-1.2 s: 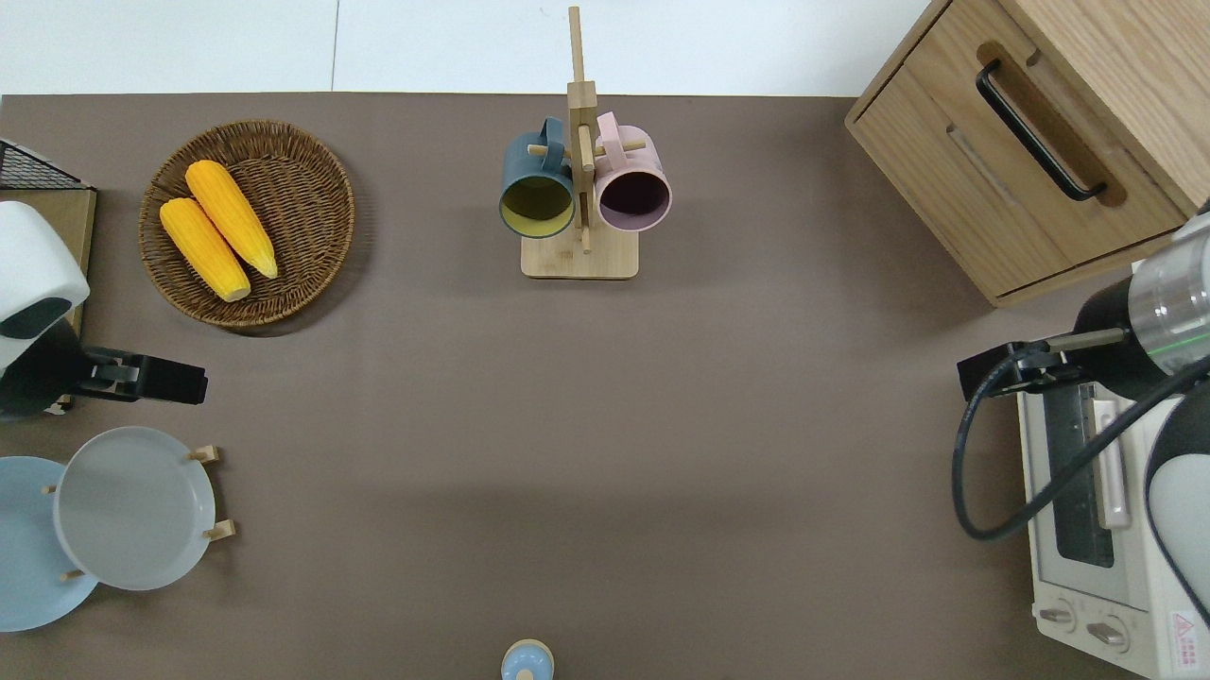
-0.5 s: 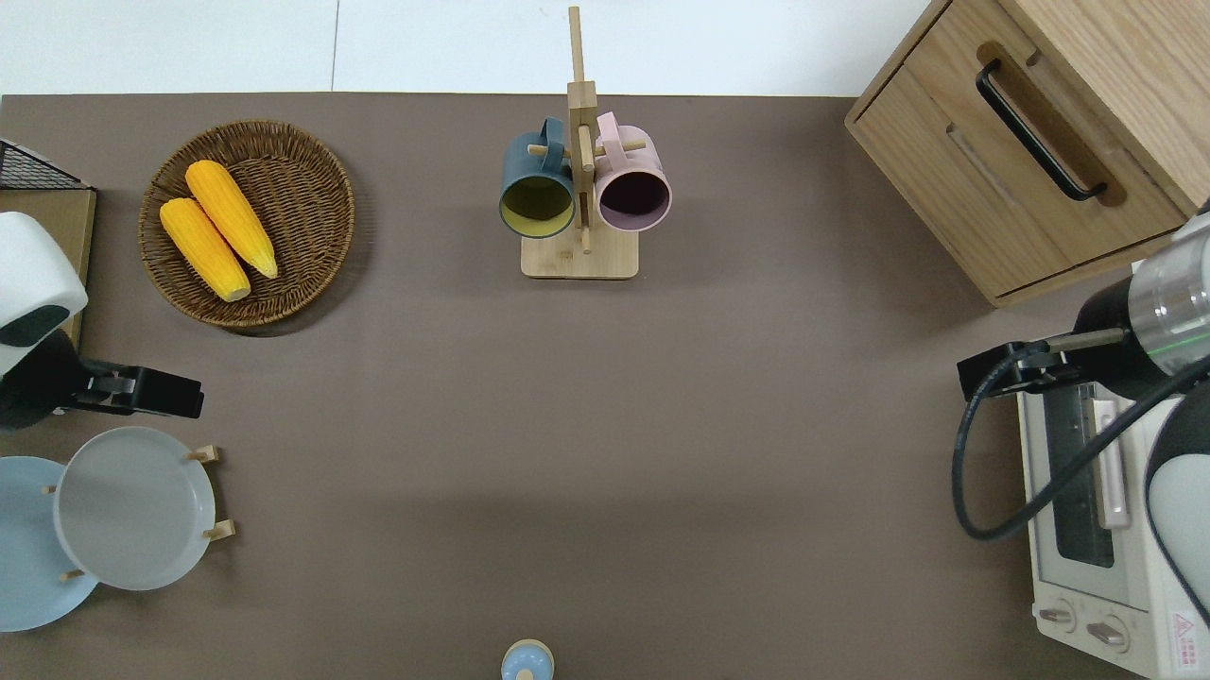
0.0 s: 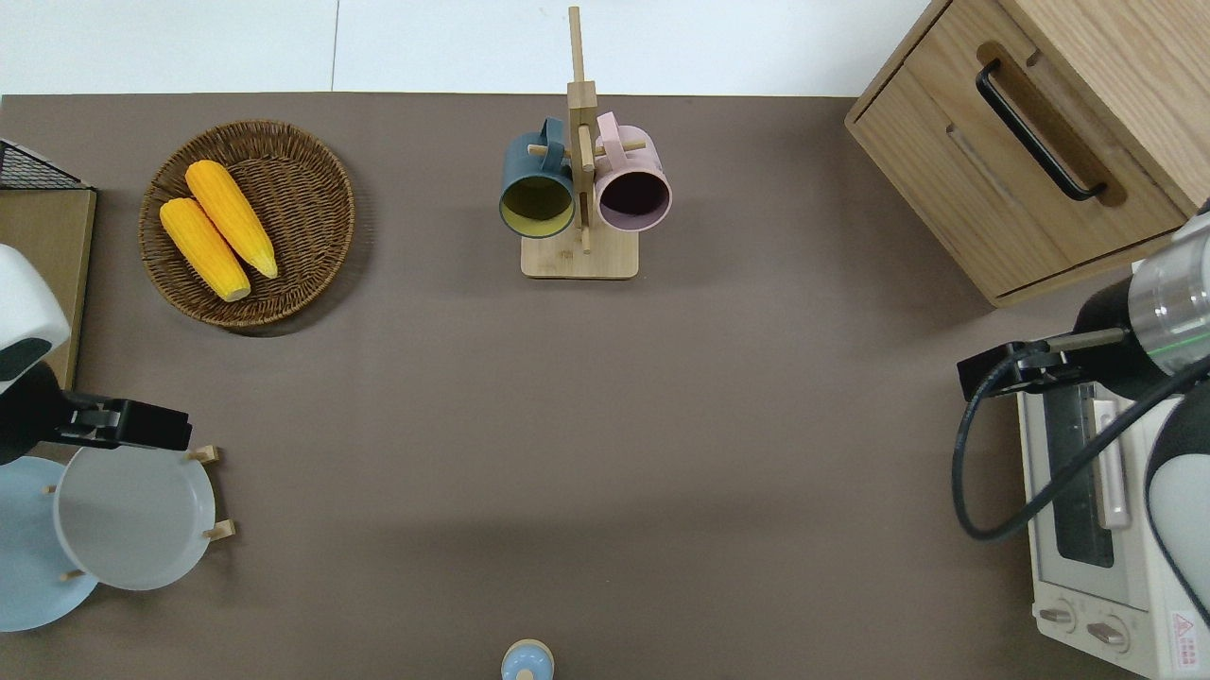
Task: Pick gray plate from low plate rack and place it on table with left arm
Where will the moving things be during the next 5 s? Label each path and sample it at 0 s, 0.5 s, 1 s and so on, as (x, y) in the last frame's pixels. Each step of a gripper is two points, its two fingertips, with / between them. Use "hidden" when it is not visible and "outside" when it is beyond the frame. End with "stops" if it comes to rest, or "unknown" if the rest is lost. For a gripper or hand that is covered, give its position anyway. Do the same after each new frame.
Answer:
gray plate: (134, 508) (134, 508) (134, 508) (134, 508) (134, 508) (134, 508) (134, 508) (134, 507) (121, 505) (148, 498) (191, 489)
left gripper: (187, 433)/(189, 427) (185, 436)/(187, 430) (164, 463)/(166, 457) (141, 491)/(143, 485) (136, 500)/(138, 494) (136, 504)/(138, 498) (134, 505)/(137, 501) (115, 500)/(120, 498) (95, 496)/(101, 494) (116, 489)/(121, 487) (151, 480)/(155, 478)

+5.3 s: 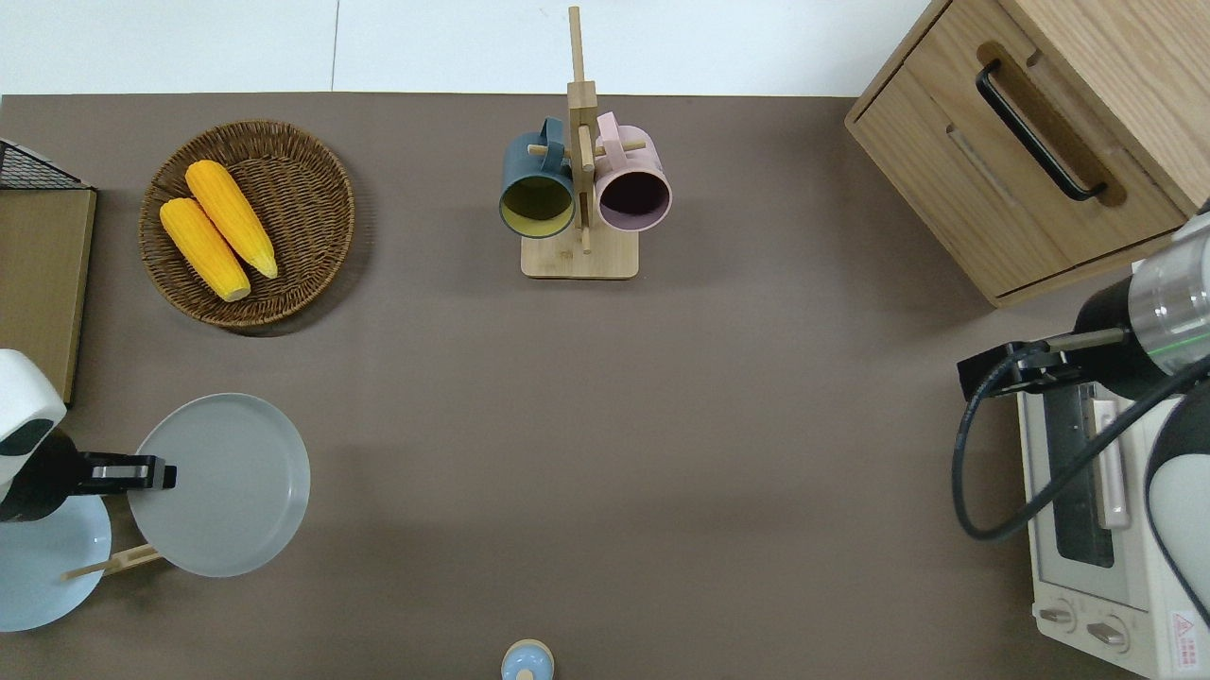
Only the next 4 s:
gray plate: (219, 484) (270, 491) (320, 499) (344, 503) (349, 505) (354, 506) (358, 506) stops
left gripper: (174, 474)/(178, 472) (227, 480)/(231, 478) (281, 485)/(283, 483) (305, 488)/(306, 486) (308, 489)/(310, 487) (311, 491)/(313, 487) (266, 467)/(269, 464) (209, 438)/(212, 435) (159, 412)/(163, 410)

